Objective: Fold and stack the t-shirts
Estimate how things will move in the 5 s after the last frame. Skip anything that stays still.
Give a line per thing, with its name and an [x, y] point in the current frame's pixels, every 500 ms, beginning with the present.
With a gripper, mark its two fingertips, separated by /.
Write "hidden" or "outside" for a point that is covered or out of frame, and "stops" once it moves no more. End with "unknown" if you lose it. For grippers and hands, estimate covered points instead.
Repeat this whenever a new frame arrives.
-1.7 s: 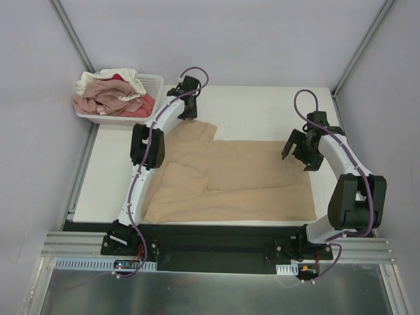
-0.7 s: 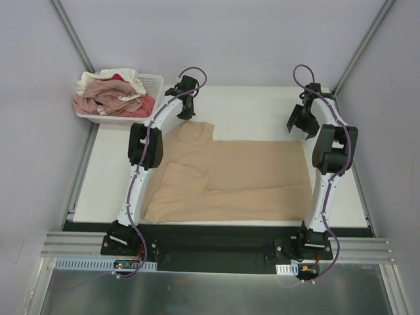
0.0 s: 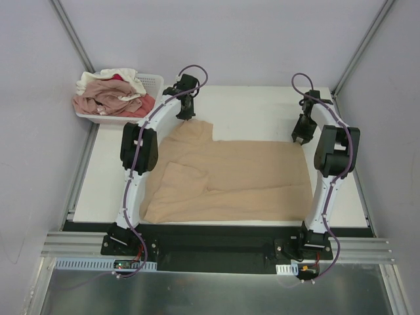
tan t-shirt: [225, 177] [225, 178] [226, 182] [227, 189] [227, 192] [227, 193] [227, 193] [227, 193] [229, 191] [239, 181] [242, 172]
robot's left gripper: [187, 118]/[187, 118] [186, 119]/[187, 119] [184, 142]/[184, 142] [173, 165]/[174, 165] [168, 175]/[168, 175] [169, 187]/[170, 187] [172, 197]/[175, 196] [165, 200]/[187, 197] [175, 193]/[197, 188] [190, 162]/[209, 154] [228, 120]/[241, 108]
robot's right gripper: [295, 142]/[301, 144] [295, 145]/[295, 145] [292, 152]/[292, 152] [300, 166]/[300, 166] [307, 170]/[307, 170] [306, 176]/[306, 176] [306, 177]/[306, 178] [301, 173]/[323, 182] [272, 165]/[292, 173] [260, 179]/[280, 186] [228, 207]/[247, 204]

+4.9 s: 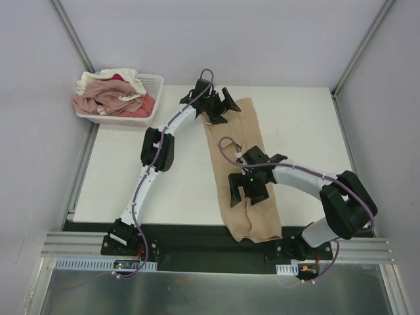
tan t-shirt: [242, 172] [241, 171] [240, 170] [233, 159] [226, 149] [226, 149] [226, 150] [225, 154] [223, 150] [222, 137] [222, 134]
robot's left gripper: [226, 121]/[239, 110] [231, 116]/[243, 105] [204, 102]/[220, 100] [182, 177]/[199, 173] [190, 198]/[209, 193] [194, 206]/[205, 203] [201, 208]/[201, 208] [199, 218]/[200, 217] [205, 201]/[205, 201] [205, 156]/[206, 156] [202, 141]/[203, 141]
robot's right gripper: [231, 206]/[250, 204] [231, 180]/[252, 178] [229, 176]/[250, 174] [222, 162]/[242, 160] [225, 160]/[246, 160] [243, 205]/[263, 208] [246, 210]/[251, 211] [251, 221]/[251, 221] [249, 200]/[249, 200] [243, 160]/[243, 160] [242, 144]/[242, 144]

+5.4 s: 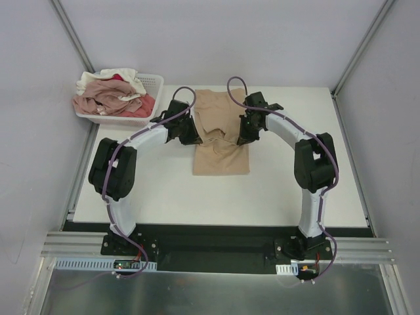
tan t-shirt: [221, 133] [221, 131] [221, 131] [221, 131] [221, 131] [221, 131] [221, 131] [221, 136] [222, 154] [228, 166] [230, 160]
robot's left gripper: [201, 141]/[201, 141] [198, 141]/[204, 139] [185, 145]/[203, 138] [176, 173]/[194, 164] [176, 174]/[194, 165] [185, 170]/[197, 165] [196, 170]/[198, 169] [199, 170]/[199, 170] [198, 201]/[199, 200] [202, 190]/[203, 190] [199, 157]/[200, 157]
robot's right gripper: [239, 144]/[239, 144] [240, 143]/[243, 143] [234, 143]/[252, 147] [216, 143]/[233, 147] [221, 123]/[238, 126] [241, 158]/[260, 161] [242, 170]/[258, 174] [245, 170]/[245, 170] [248, 202]/[248, 202] [261, 191]/[261, 191] [261, 161]/[261, 161]

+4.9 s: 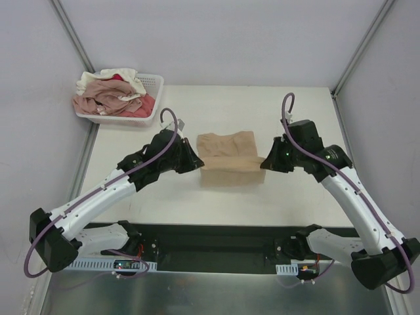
tan t-shirt: [230, 160] [228, 158] [228, 157] [227, 156] [227, 156] [227, 156] [228, 153] [229, 152] [229, 151] [231, 149] [234, 146]
robot's left gripper: [201, 162]/[202, 162] [199, 146]/[200, 146] [201, 140]/[201, 139] [196, 138]/[206, 133] [198, 133]/[217, 123] [209, 134]/[227, 125] [208, 132]/[225, 123] [208, 128]/[225, 120] [181, 138]/[201, 131] [161, 170]/[181, 161] [157, 172]/[177, 163]
robot's right gripper: [263, 166]/[263, 166] [256, 150]/[257, 150] [253, 143]/[253, 143] [247, 137]/[253, 139] [240, 132]/[257, 140] [228, 128]/[243, 136] [230, 126]/[244, 134] [235, 125]/[250, 132] [250, 138]/[269, 142] [252, 155]/[263, 158] [258, 147]/[258, 147]

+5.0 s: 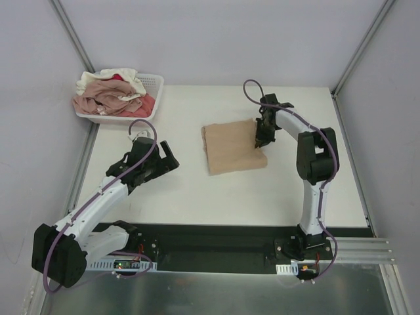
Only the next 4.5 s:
tan t-shirt: [234, 146] [263, 127] [294, 116] [306, 107] stops
white laundry basket with clothes: [119, 98] [119, 98] [119, 98] [119, 98] [119, 98] [119, 98] [119, 98] [134, 97] [179, 94] [191, 94]
robot's left gripper: [157, 172]/[177, 163] [153, 162]/[174, 152] [152, 152]/[174, 143] [152, 144]/[175, 136] [146, 142]/[170, 134] [128, 115]/[150, 105] [151, 108]/[165, 108] [168, 106]/[171, 106] [222, 101]/[229, 102] [225, 93]/[244, 93]
robot's right gripper: [258, 147]/[258, 147] [286, 126]/[286, 126] [320, 118]/[320, 118] [328, 105]/[328, 105] [323, 102]/[342, 109] [294, 121]/[313, 130] [282, 144]/[301, 153] [282, 146]/[301, 154] [284, 147]/[303, 156] [285, 149]/[305, 156]

